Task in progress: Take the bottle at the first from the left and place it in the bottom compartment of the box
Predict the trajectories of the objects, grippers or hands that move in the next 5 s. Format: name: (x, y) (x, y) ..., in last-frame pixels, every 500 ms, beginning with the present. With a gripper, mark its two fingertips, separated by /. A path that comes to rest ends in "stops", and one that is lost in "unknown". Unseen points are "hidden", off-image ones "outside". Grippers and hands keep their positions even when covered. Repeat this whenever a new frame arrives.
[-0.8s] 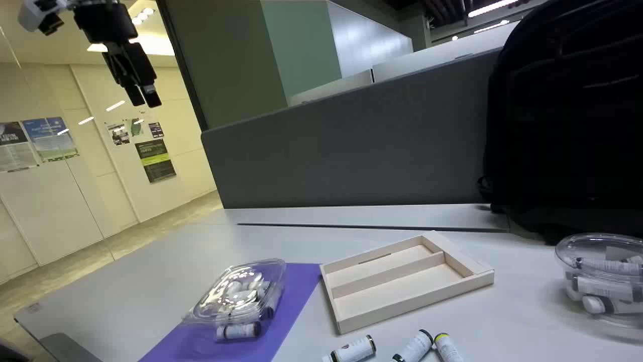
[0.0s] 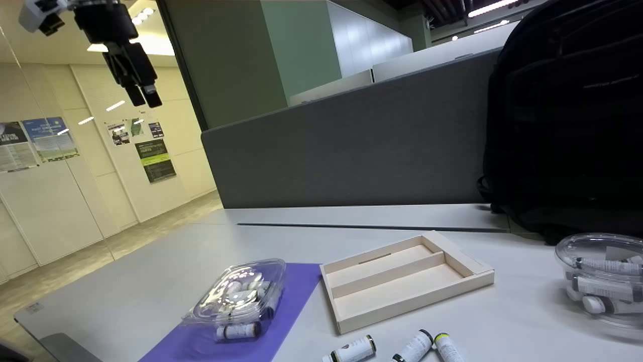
black robot gripper: (156, 106)/(140, 105) (190, 137)/(176, 132) (214, 208)/(214, 186) (226, 237)/(231, 209) (243, 269)/(252, 233) (281, 309)/(286, 266) (327, 343)/(324, 298) (356, 361)/(349, 327) (361, 361)/(355, 340) (364, 361)/(360, 348) (368, 361)/(364, 349)

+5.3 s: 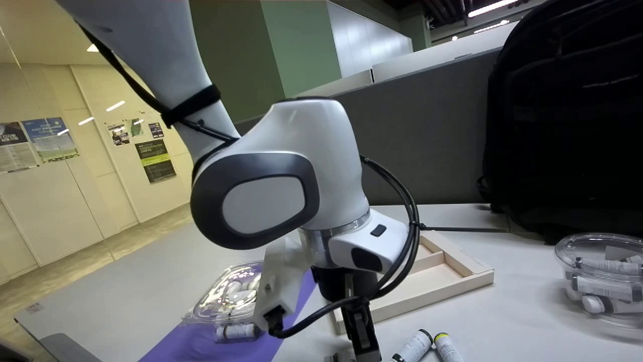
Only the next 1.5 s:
small white-labelled bottle: (352, 355) (368, 304) (381, 261) (367, 273)
black robot gripper: (371, 361)/(367, 348) (387, 312)/(383, 301) (398, 270)/(396, 261) (380, 281)/(380, 273)

